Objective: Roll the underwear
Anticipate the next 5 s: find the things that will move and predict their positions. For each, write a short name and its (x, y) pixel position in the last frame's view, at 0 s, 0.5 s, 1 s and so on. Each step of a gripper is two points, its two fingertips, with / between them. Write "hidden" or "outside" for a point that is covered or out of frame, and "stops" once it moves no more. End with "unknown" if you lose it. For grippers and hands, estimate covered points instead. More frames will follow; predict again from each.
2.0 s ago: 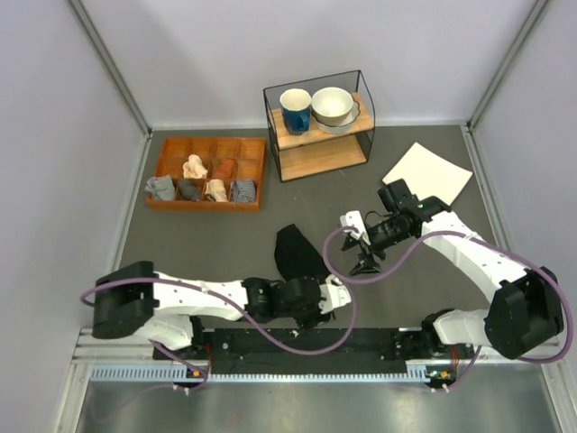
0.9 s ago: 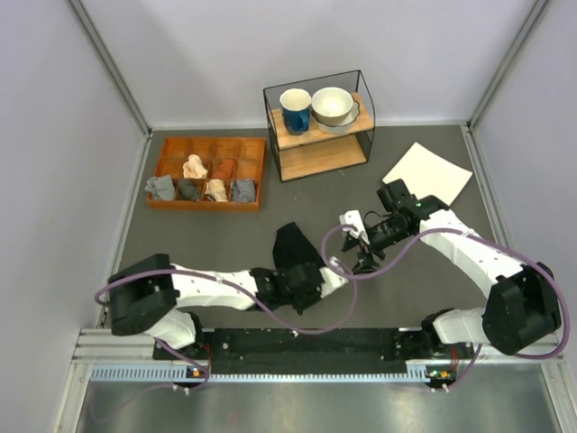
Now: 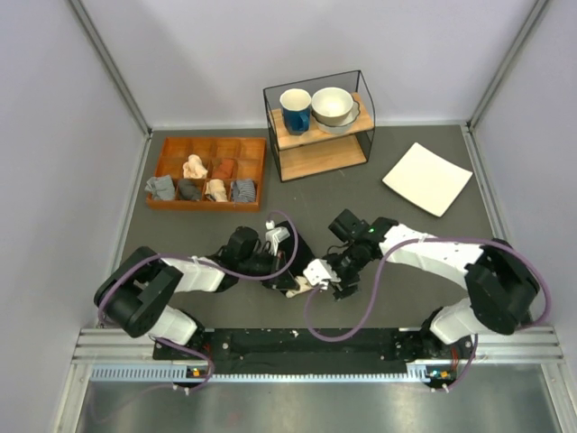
black underwear with cream waistband: (294, 258) (294, 258) (294, 257) (297, 262) (301, 268) (302, 266) (302, 263) (303, 260) stops
robot's left gripper: (299, 287)/(299, 287) (298, 286)/(298, 286) (296, 283)/(296, 283) (294, 280)/(294, 280) (273, 259)/(288, 267) (253, 252)/(270, 259) (237, 274)/(257, 269) (253, 254)/(266, 262) (285, 282)/(294, 297) (288, 273)/(300, 290) (291, 273)/(297, 279)
robot's right gripper: (334, 299)/(321, 281) (321, 284)/(309, 264) (318, 292)/(307, 273) (311, 286)/(308, 281) (313, 291)/(312, 290) (322, 297)/(321, 296) (320, 293)/(319, 292) (317, 283)/(316, 282) stops

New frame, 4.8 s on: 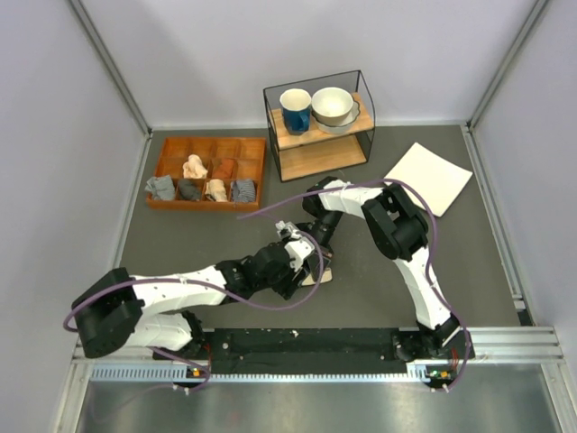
black underwear with cream waistband: (303, 258) (302, 256) (301, 254) (303, 255) (304, 256) (306, 265) (306, 265) (306, 265) (309, 262) (315, 250) (315, 250)
robot's left gripper: (286, 269)/(299, 284) (295, 276)/(295, 276) (292, 277)/(292, 277) (292, 277)/(292, 277) (294, 274)/(297, 275) (298, 275)/(303, 278) (274, 256)/(285, 257) (277, 263)/(288, 263) (286, 266)/(286, 266) (296, 257)/(298, 256) (263, 234)/(285, 238)
robot's right gripper: (315, 281)/(315, 280) (316, 279)/(316, 276) (329, 249)/(329, 245) (329, 260)/(326, 249) (328, 277)/(320, 261) (339, 271)/(335, 255) (328, 272)/(333, 264) (324, 276)/(331, 270) (327, 267)/(327, 267) (336, 245)/(339, 239) (341, 236)/(344, 212)

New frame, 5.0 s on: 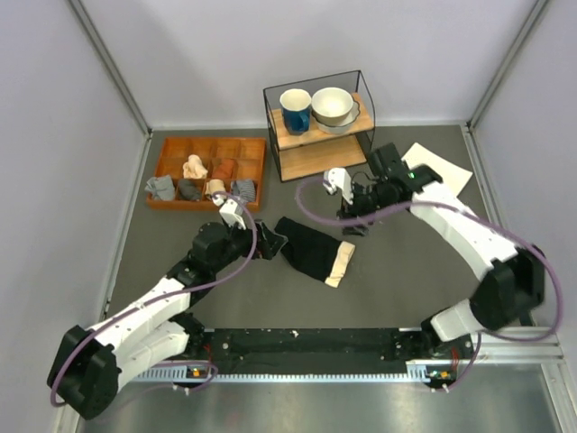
black underwear with cream waistband: (315, 250) (315, 250) (315, 250) (317, 252) (321, 257) (325, 257) (328, 257) (331, 256) (331, 254) (332, 255) (335, 259)
robot's left gripper: (263, 234)/(285, 238) (247, 232)/(272, 239) (246, 236)/(271, 242) (269, 246)/(287, 257) (305, 259)/(311, 287) (320, 265)/(319, 287) (319, 277)/(319, 277) (323, 267)/(323, 267) (324, 259)/(324, 259) (325, 256)/(325, 256) (315, 253)/(318, 263)
robot's right gripper: (341, 234)/(344, 212) (335, 298)/(330, 274) (332, 282)/(331, 275) (336, 274)/(336, 273) (347, 277)/(347, 276) (354, 277)/(354, 276) (358, 276)/(358, 276) (363, 271)/(363, 271) (363, 260)/(363, 259) (362, 260)/(362, 260) (367, 272)/(367, 272)

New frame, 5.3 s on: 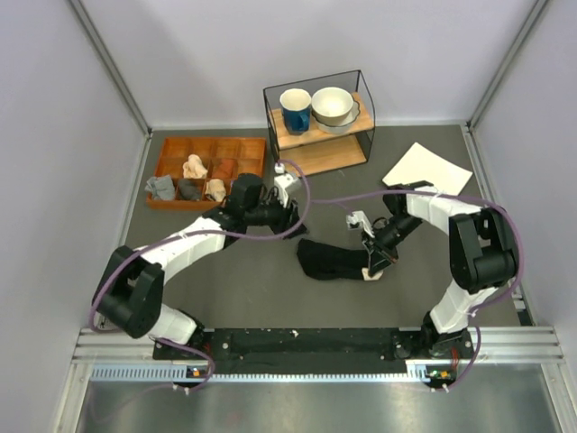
robot's left gripper: (305, 225)/(310, 231) (348, 225)/(349, 225) (374, 256)/(374, 256) (368, 261)/(368, 261) (368, 260)/(368, 260) (353, 242)/(356, 243) (318, 235)/(323, 236) (345, 253)/(348, 254) (341, 249)/(344, 250) (332, 243)/(337, 244) (320, 220)/(328, 221)
robot's right gripper: (370, 274)/(370, 274) (374, 274)/(374, 273) (375, 274)/(375, 274) (373, 269)/(373, 268) (370, 257)/(370, 257) (370, 254)/(371, 254) stops

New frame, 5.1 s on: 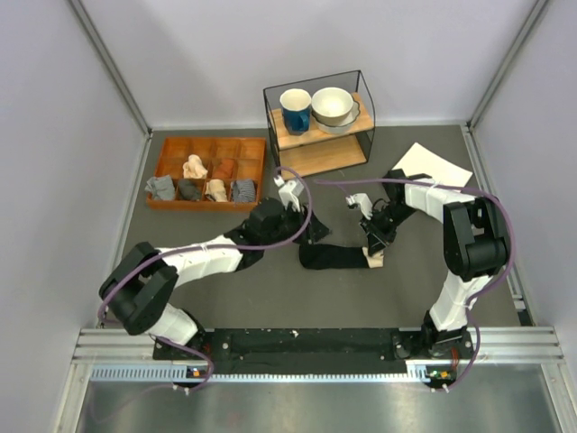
black underwear with cream waistband: (339, 257) (339, 257) (338, 251) (336, 244) (334, 237) (334, 237) (334, 237) (334, 237) (345, 250) (353, 257) (353, 257)
robot's left gripper: (325, 230)/(332, 231) (328, 259)/(333, 258) (325, 249)/(330, 249) (324, 234)/(329, 234) (325, 231)/(330, 231) (325, 231)/(330, 232) (325, 232)/(331, 233) (320, 229)/(328, 231) (270, 217)/(284, 219) (297, 266)/(304, 282) (336, 269)/(341, 290)
robot's right gripper: (370, 254)/(371, 252) (370, 254)/(371, 252) (370, 253)/(372, 249) (371, 254)/(374, 246) (372, 244)/(373, 231) (373, 272)/(357, 249) (374, 271)/(360, 254) (362, 258)/(360, 256) (366, 272)/(365, 271) (365, 283)/(364, 283) (363, 283)/(363, 282)

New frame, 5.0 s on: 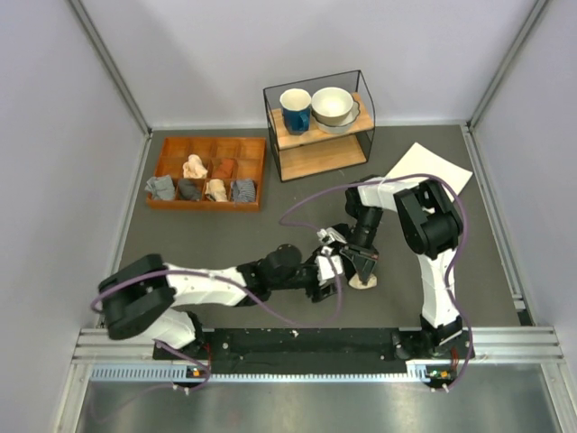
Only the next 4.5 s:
black underwear with cream waistband: (353, 257) (353, 257) (353, 257) (353, 257) (351, 257) (348, 254) (343, 251) (345, 250) (356, 262) (357, 263)
robot's left gripper: (337, 269)/(342, 290) (352, 274)/(356, 294) (355, 279)/(358, 288) (356, 283)/(356, 283) (352, 281)/(352, 281) (348, 277)/(348, 277) (347, 274)/(347, 274) (337, 264)/(341, 264) (313, 272)/(317, 281) (348, 276)/(351, 292)
robot's right gripper: (363, 283)/(363, 283) (363, 283)/(363, 283) (363, 283)/(362, 283) (362, 280)/(361, 277) (366, 258)/(365, 251) (371, 277)/(366, 264) (363, 282)/(356, 266) (356, 271)/(352, 263) (358, 278)/(355, 273) (362, 282)/(361, 279)

